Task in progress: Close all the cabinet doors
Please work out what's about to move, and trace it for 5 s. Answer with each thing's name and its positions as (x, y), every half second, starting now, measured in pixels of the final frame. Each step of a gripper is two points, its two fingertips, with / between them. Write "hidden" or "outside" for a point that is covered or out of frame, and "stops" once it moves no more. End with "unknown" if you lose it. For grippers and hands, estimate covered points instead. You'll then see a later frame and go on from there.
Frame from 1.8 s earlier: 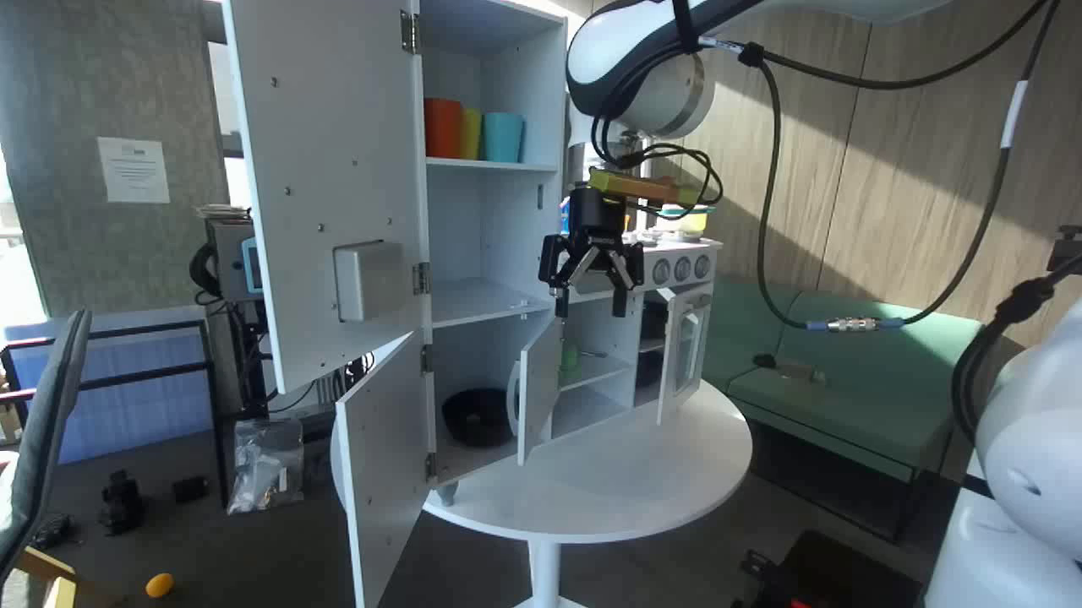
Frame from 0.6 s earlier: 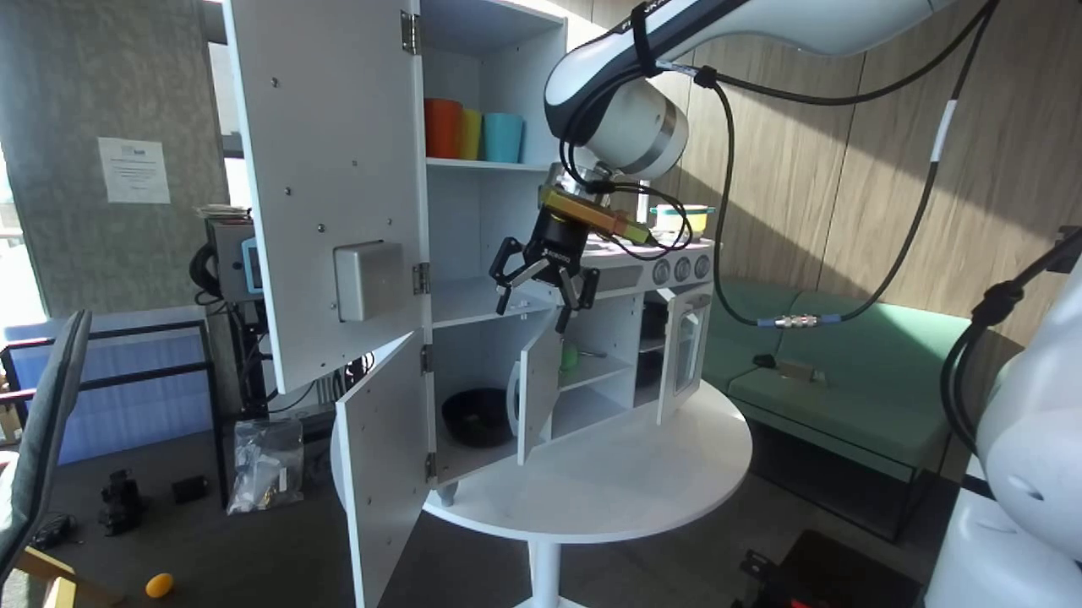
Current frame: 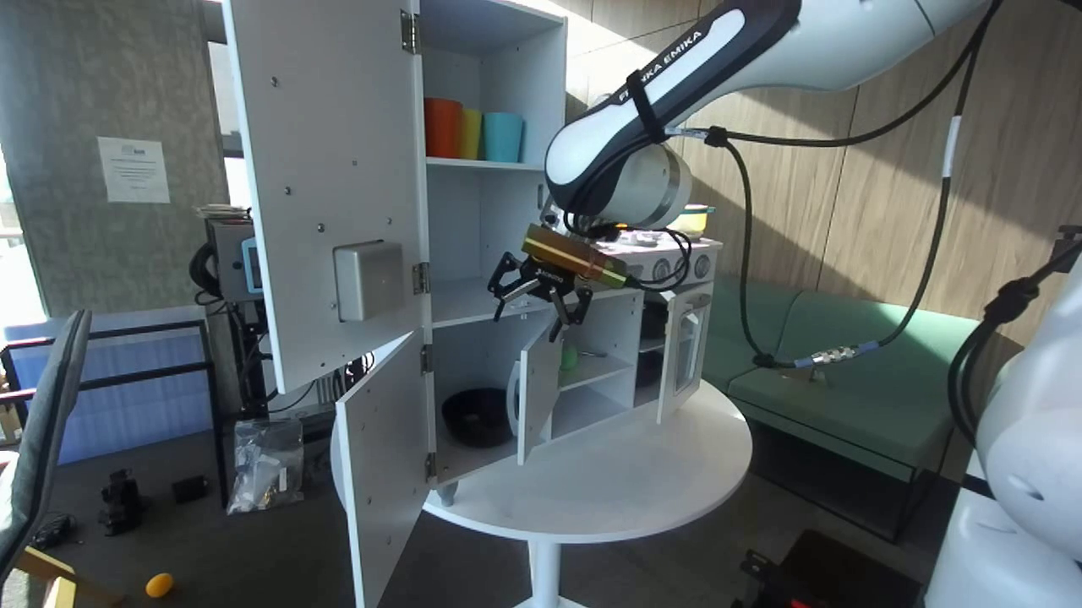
small white cabinet door with grey handle: (539, 385) (541, 385) (575, 387) (614, 373) (617, 369) (619, 366) (618, 361) (615, 353) (606, 346) stops
gripper: (551, 338)/(499, 320) (578, 352)/(526, 340) (619, 353)/(567, 341) (658, 324)/(608, 310) (661, 321)/(609, 307) (646, 340)/(596, 325) (645, 337)/(598, 321) (650, 337)/(605, 321) stops

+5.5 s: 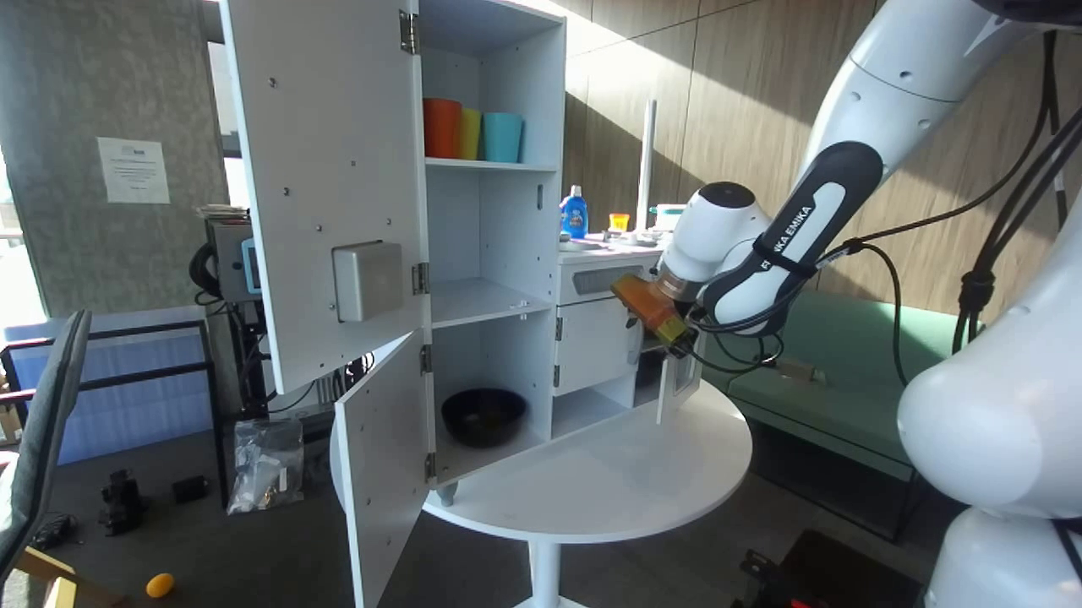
gripper: (662, 357)/(631, 327) (699, 353)/(672, 321) (716, 340)/(693, 308) (713, 343)/(691, 314) (696, 343)/(679, 312) (667, 335)/(653, 303) (688, 340)/(666, 308) (679, 324)/(640, 296) (650, 325)/(592, 306) (566, 343)/(498, 337) (513, 365)/(446, 365)

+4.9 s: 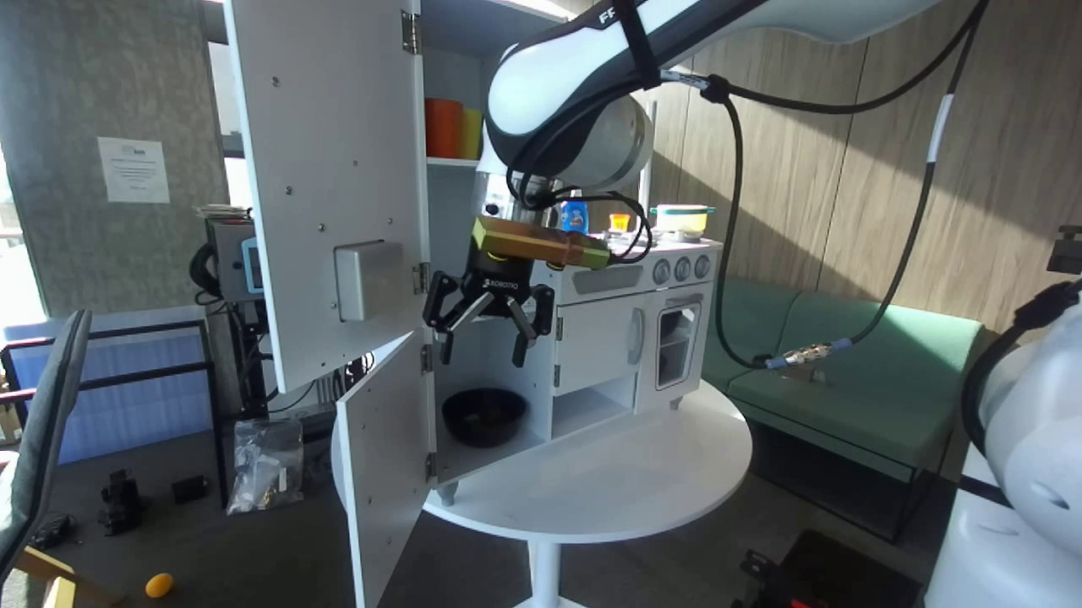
white toy freezer door with grey trim: (386, 464) (386, 464) (386, 464) (386, 464) (398, 465) (441, 458) (492, 436) (504, 415) (498, 402) stops
gripper: (517, 363)/(451, 362) (481, 366)/(411, 365) (441, 377)/(367, 373) (417, 408)/(339, 407) (442, 393)/(373, 396) (493, 371)/(431, 381) (554, 352)/(496, 371) (590, 329)/(536, 347) (609, 321)/(558, 333) (588, 328)/(535, 327) (586, 297)/(531, 291)

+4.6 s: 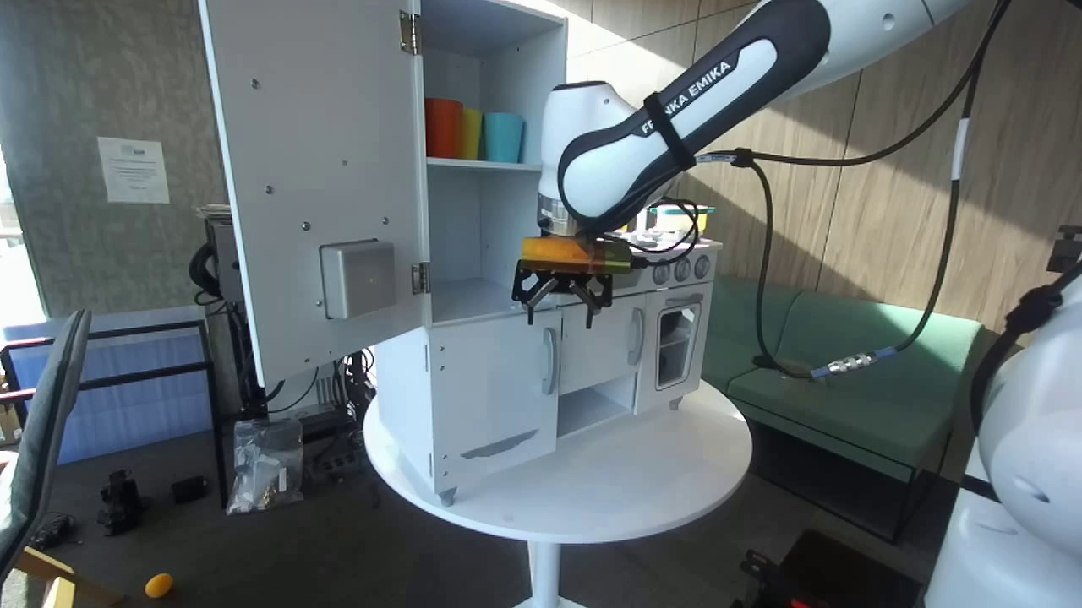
gripper: (587, 324)/(535, 321) (583, 289)/(527, 282) (557, 229)/(491, 216) (519, 172)/(439, 148) (468, 168)/(374, 147) (470, 167)/(377, 148) (466, 165)/(372, 149) (430, 110)/(319, 106) (404, 79)/(293, 81) (326, 32)/(196, 31) (282, 27)/(155, 28)

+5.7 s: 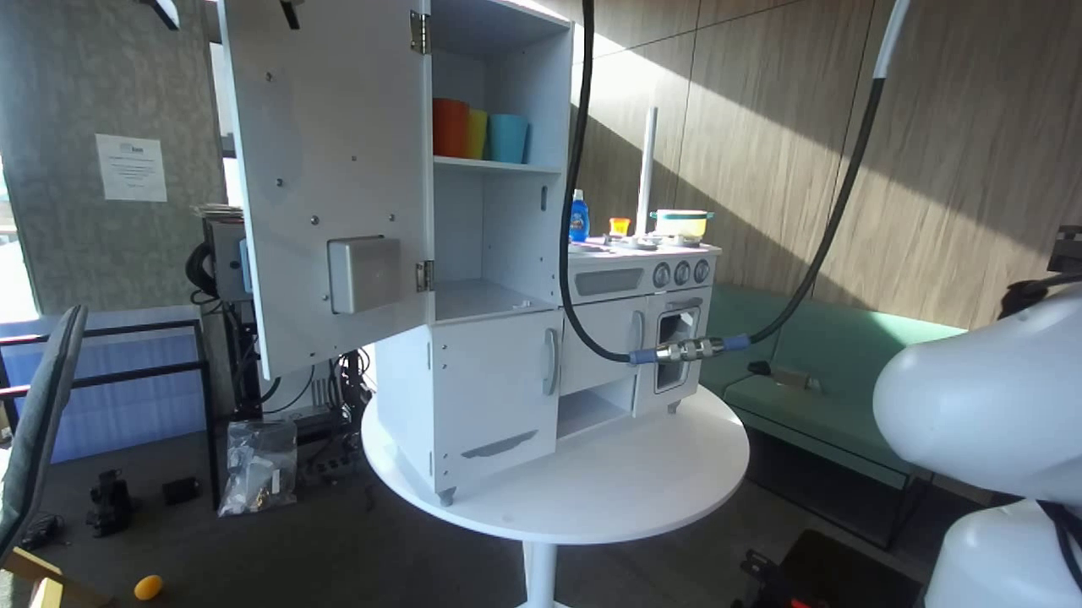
tall white toy fridge door with dispenser: (328, 159) (331, 158) (354, 157) (389, 155) (405, 155) (408, 155) (397, 155) (431, 155) (473, 159) (501, 161) (513, 162)
gripper: (291, 11)/(179, 11) outside outside outside outside/(384, 14) outside (469, 12)/(375, 29) (513, 7)/(421, 30) outside/(494, 22) (626, 25)/(545, 47) (633, 42)/(562, 59)

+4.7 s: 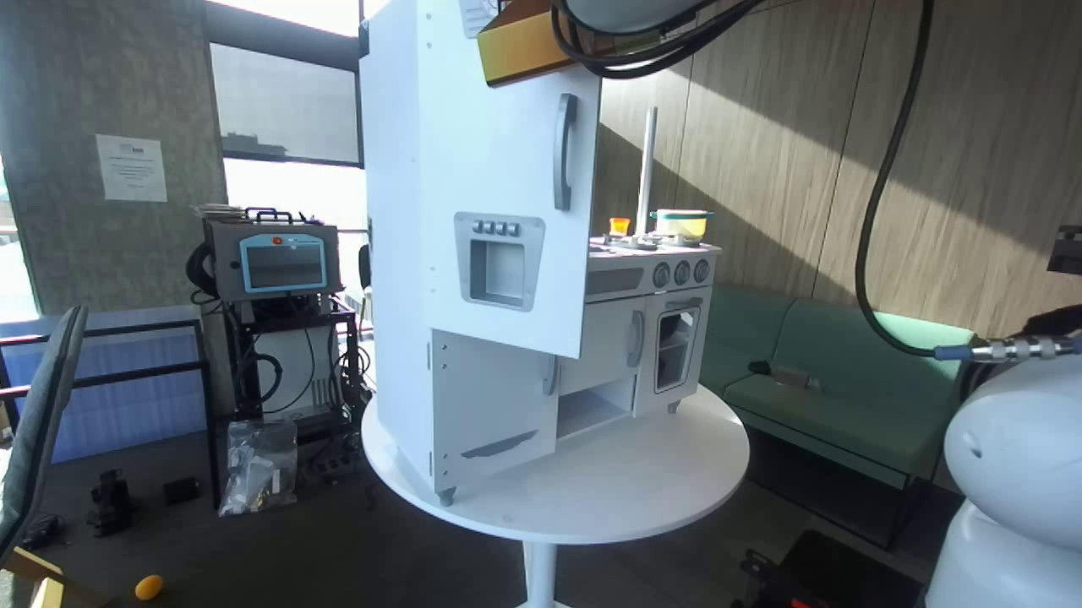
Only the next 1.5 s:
gripper: (634, 34)/(557, 55) (636, 51)/(568, 64) (605, 80)/(543, 78) (563, 109)/(505, 103)

